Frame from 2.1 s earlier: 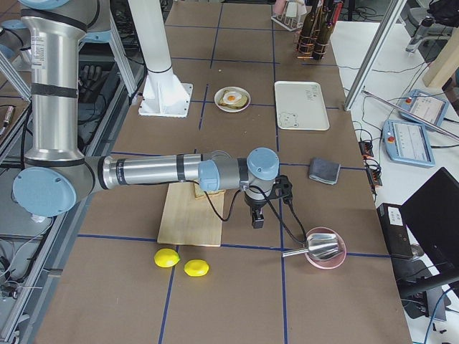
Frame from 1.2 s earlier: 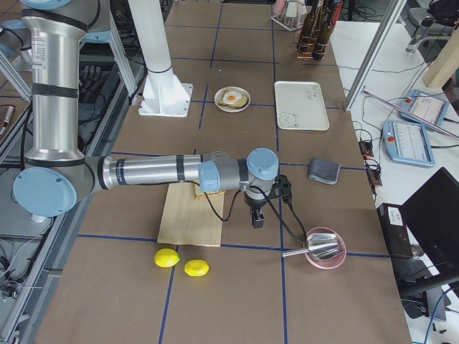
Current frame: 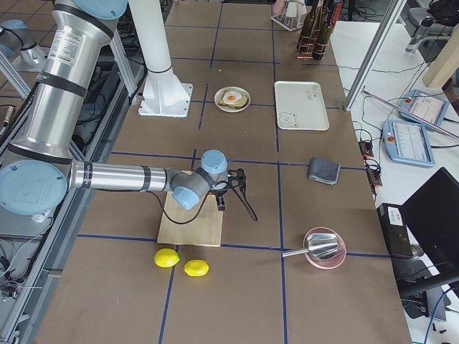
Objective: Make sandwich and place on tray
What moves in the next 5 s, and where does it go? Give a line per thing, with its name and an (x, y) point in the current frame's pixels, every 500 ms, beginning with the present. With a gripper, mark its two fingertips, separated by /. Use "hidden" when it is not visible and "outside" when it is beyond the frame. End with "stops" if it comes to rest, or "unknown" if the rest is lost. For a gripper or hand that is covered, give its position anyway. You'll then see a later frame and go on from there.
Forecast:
plain bread slice: (209, 188) (209, 188) (209, 188) (209, 188) hidden hidden hidden hidden (235, 97) (232, 94) (232, 94)
robot's right gripper: (220, 189)/(222, 207) (213, 188)/(214, 203) (211, 188)/(212, 201) (210, 192)/(210, 194) (209, 183)/(209, 185) (211, 174)/(211, 176) (230, 144)/(230, 145) (238, 110)/(238, 111) (236, 94)/(236, 95) (229, 97)/(229, 98) (228, 99)/(227, 100)

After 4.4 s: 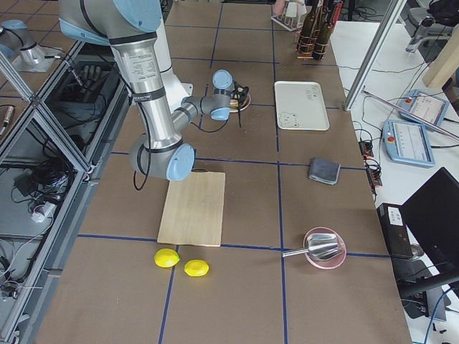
plain bread slice: (232, 94) (232, 94) (232, 94) (232, 94) (232, 94) (232, 94) (232, 94) (232, 94) (232, 94) (239, 93) (248, 92)
round white plate: (232, 100) (232, 100) (232, 100) (232, 100) (232, 100) (232, 100) (232, 100) (232, 100) (232, 100) (239, 99) (247, 98)
bread slice with fried egg: (233, 100) (233, 100) (233, 100) (233, 100) (233, 100) (233, 100) (233, 100) (233, 100) (233, 100) (239, 99) (248, 98)
robot's left gripper: outside outside (259, 11)/(255, 14) (243, 45)/(242, 46) (234, 70)/(233, 71) (234, 80)/(234, 81) (235, 84)/(234, 86) (233, 87)/(233, 89) stops
robot's right gripper: (230, 96)/(230, 97) (228, 99)/(228, 100) (233, 94)/(229, 103) (248, 99)/(241, 115) (252, 122)/(246, 139) (250, 129)/(244, 147) stops

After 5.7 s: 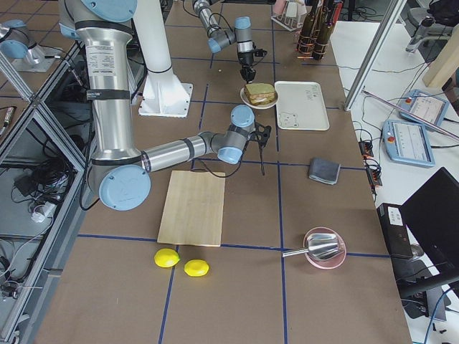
plain bread slice: (260, 90) (288, 94) (297, 96) stops
round white plate: (259, 96) (287, 100) (297, 102) stops
bread slice with fried egg: (260, 96) (288, 99) (297, 101) stops
robot's left gripper: (247, 86)/(247, 86) (272, 93)/(273, 93) (283, 93)/(284, 93) (282, 93)/(286, 93) (278, 82)/(282, 82) (265, 59)/(266, 60) (264, 18)/(263, 20) outside outside outside outside
robot's right gripper: (249, 132)/(243, 149) (250, 132)/(243, 150) (249, 133)/(243, 150) (249, 133)/(243, 150) (252, 134)/(245, 151) (264, 145)/(258, 164) (267, 175)/(265, 197) (261, 194)/(262, 219) (258, 194)/(260, 218) (262, 195)/(265, 218) (266, 194)/(269, 218)

